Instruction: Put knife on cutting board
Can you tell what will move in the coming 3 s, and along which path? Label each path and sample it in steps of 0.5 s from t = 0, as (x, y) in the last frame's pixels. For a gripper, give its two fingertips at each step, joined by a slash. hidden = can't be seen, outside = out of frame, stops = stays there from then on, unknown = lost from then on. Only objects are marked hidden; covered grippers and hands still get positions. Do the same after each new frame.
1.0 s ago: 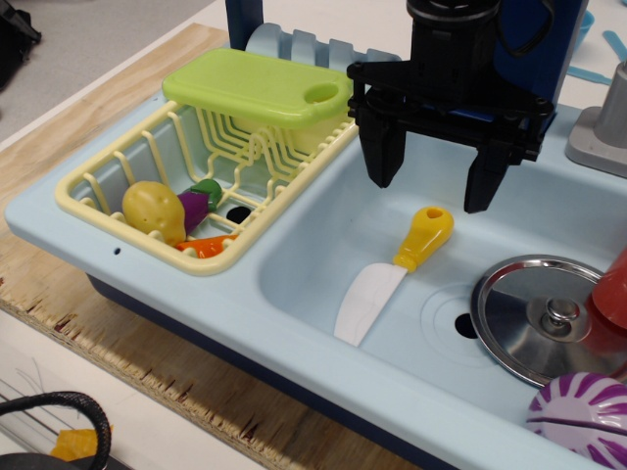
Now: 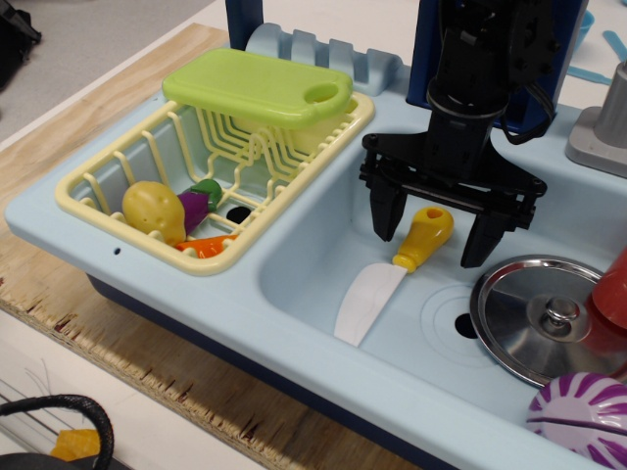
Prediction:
toy knife with yellow handle and white blade: (390, 274) (395, 277) (380, 266) (368, 243) (382, 168) (381, 79) (356, 56)
black robot gripper: (385, 239)/(470, 265) (406, 245)/(467, 266) (408, 241)/(453, 267) (401, 200)/(441, 234) (417, 114)/(456, 151) (423, 28)/(460, 67) (405, 5)/(438, 47)

